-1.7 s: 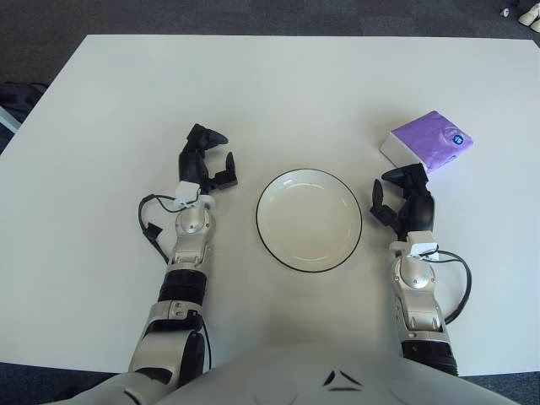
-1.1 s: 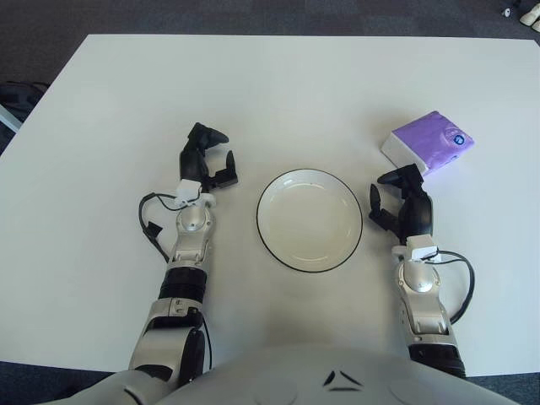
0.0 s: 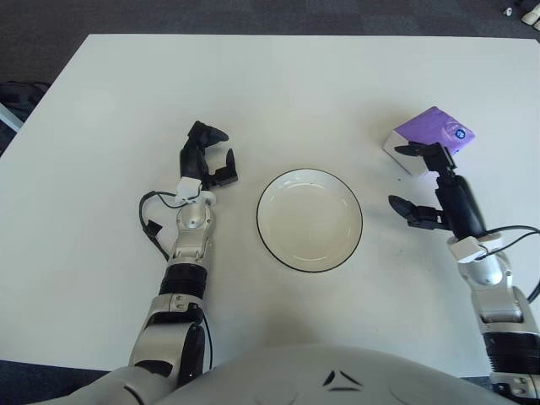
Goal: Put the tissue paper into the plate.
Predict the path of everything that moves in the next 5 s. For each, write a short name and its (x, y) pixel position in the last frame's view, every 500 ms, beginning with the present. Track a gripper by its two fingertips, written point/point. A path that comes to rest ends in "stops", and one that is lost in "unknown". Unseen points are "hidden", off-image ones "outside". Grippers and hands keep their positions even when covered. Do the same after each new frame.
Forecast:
right gripper: (389, 197)/(395, 149) (413, 187)/(419, 119) (437, 176)/(443, 89) (448, 169)/(438, 82) (449, 163)/(415, 92) (446, 159)/(402, 99) (441, 155)/(391, 107) (435, 157)/(382, 114) (427, 164)/(376, 122) (419, 167)/(370, 124) (409, 169)/(367, 121)

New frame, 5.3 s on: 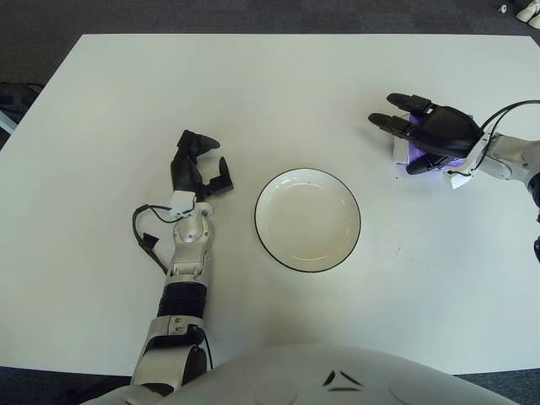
purple tissue pack: (434, 142) (436, 145) (438, 151) (434, 159) (433, 165) (431, 170) (427, 176) (422, 180) stops
right gripper: (407, 170)/(369, 117) (403, 165)/(384, 103) (406, 148)/(408, 92) (409, 142)/(410, 102) (409, 145)/(406, 128) (409, 150)/(411, 138) (408, 150)/(412, 138) (398, 139)/(411, 134) (409, 134)/(412, 125) (420, 129)/(413, 116) (430, 123)/(414, 106)

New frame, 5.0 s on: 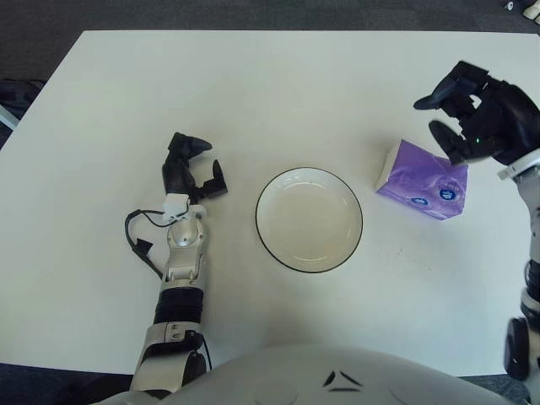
right gripper: (430, 123)/(414, 106) (434, 167)/(408, 118) (437, 210)/(402, 130) (438, 229)/(396, 145) (437, 229)/(391, 150) (427, 221)/(383, 145) (415, 211)/(374, 137) (402, 202)/(365, 129) (395, 205)/(361, 135) (390, 211)/(359, 143) (390, 209)/(360, 142)

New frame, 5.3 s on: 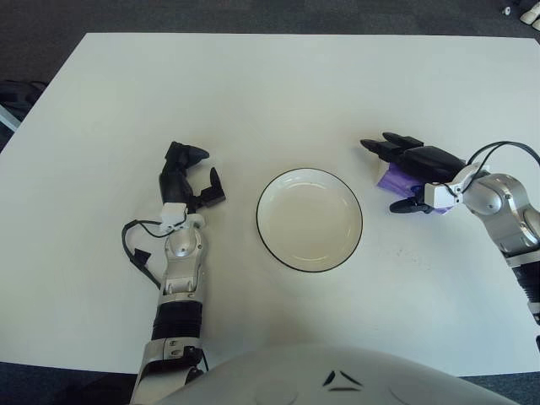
purple tissue pack: (422, 176) (424, 181) (428, 183) (432, 185) (431, 182) (428, 179) stops
right gripper: (390, 208)/(360, 142) (383, 197)/(366, 152) (385, 190)/(376, 171) (387, 186)/(383, 173) (391, 173)/(389, 160) (397, 157)/(395, 144) (398, 137)/(399, 124) (402, 125)/(405, 111) (405, 130)/(401, 119) (423, 173)/(405, 128) (440, 211)/(412, 137)

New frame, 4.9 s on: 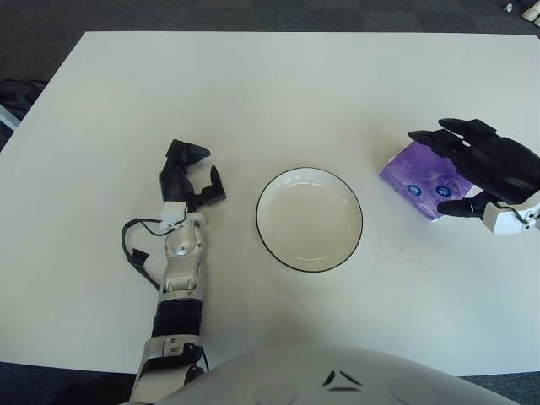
purple tissue pack: (426, 177) (426, 177) (427, 177) (428, 176) (425, 176) (425, 176) (425, 176) (425, 176) (425, 179) (426, 184) (428, 190)
right gripper: (438, 208)/(408, 135) (446, 225)/(428, 144) (438, 220)/(429, 145) (429, 215)/(431, 146) (421, 201)/(427, 136) (416, 180)/(423, 113) (405, 177)/(413, 115) (394, 175)/(404, 117) (392, 176)/(411, 128) (393, 181)/(416, 136) (395, 188)/(420, 143)

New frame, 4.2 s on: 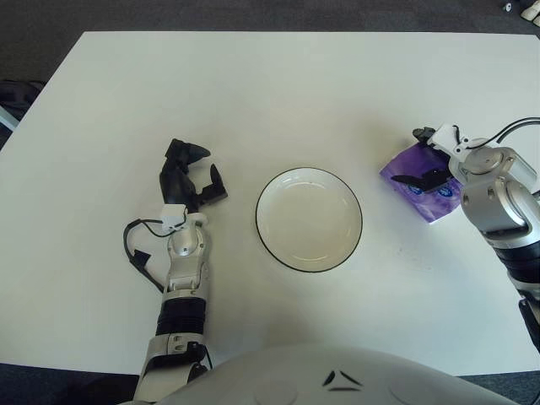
purple tissue pack: (425, 181) (427, 187) (428, 193) (429, 198) (429, 199) (430, 197) (432, 195) (434, 194) (436, 193) stops
right gripper: (391, 177)/(413, 132) (394, 184)/(418, 139) (396, 190)/(422, 145) (398, 197)/(424, 150) (398, 205)/(417, 148) (400, 209)/(413, 145) (402, 209)/(412, 142) (405, 207)/(413, 146) (408, 205)/(409, 154) (410, 205)/(407, 158) (410, 206)/(403, 159)

